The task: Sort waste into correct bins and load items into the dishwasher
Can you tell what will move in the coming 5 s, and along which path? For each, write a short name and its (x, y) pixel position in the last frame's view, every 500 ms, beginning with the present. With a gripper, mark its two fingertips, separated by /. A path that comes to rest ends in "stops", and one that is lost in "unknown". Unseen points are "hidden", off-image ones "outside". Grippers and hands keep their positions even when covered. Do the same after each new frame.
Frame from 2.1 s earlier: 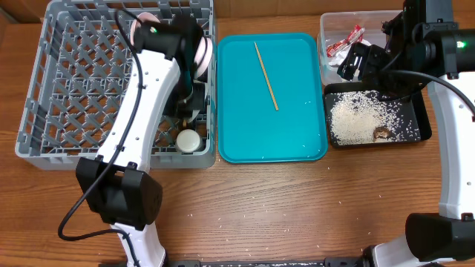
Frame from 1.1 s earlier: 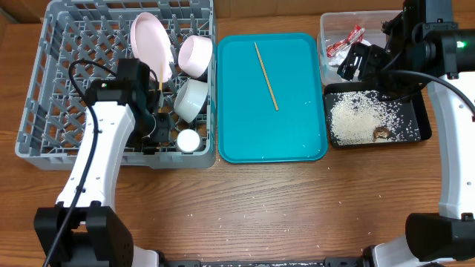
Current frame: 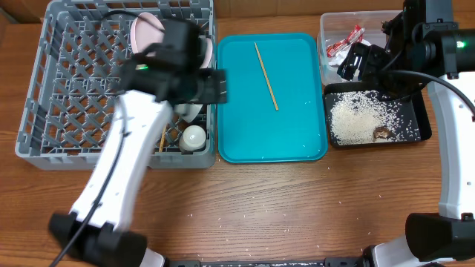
wooden chopstick: (266, 76) (266, 76) (266, 76) (266, 76) (259, 78) (232, 72) (209, 64) hidden (163, 99) hidden hidden
robot's left gripper: (190, 91)/(227, 88) (245, 105)/(271, 98) (259, 102)/(281, 98) (260, 104)/(274, 103) (266, 105)/(266, 105) (232, 88)/(232, 88) (171, 113)/(171, 113) (155, 129)/(155, 129) (149, 136)/(162, 136) (157, 132)/(171, 131) (224, 118)/(240, 122)

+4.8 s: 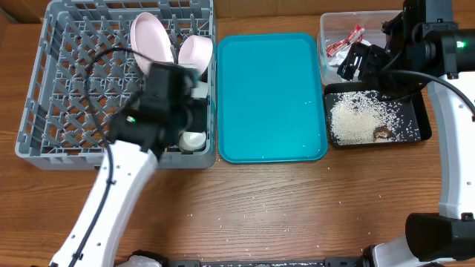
robot's left gripper: (191, 108)/(209, 110) (188, 139)/(212, 145) (173, 164)/(215, 175) (168, 171)/(209, 180) (157, 140)/(198, 149) (135, 152)/(176, 156) (129, 156)/(170, 159) stops
robot's right gripper: (339, 72)/(376, 86) (339, 72)/(376, 86) (339, 72)/(376, 86) (339, 72)/(376, 86) (339, 72)/(376, 86) (339, 72)/(376, 86) (339, 72)/(376, 86) (339, 72)/(376, 86) (339, 72)/(376, 86) (342, 50)/(384, 61) (357, 110)/(401, 106)

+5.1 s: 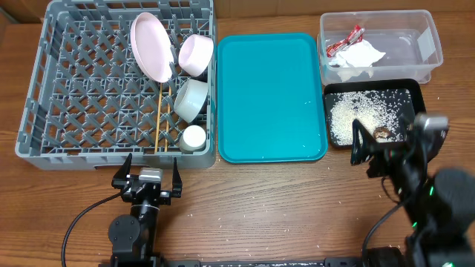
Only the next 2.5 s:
robot's right gripper: (354, 122)/(397, 117) (343, 148)/(383, 139) (341, 152)/(379, 145) stops

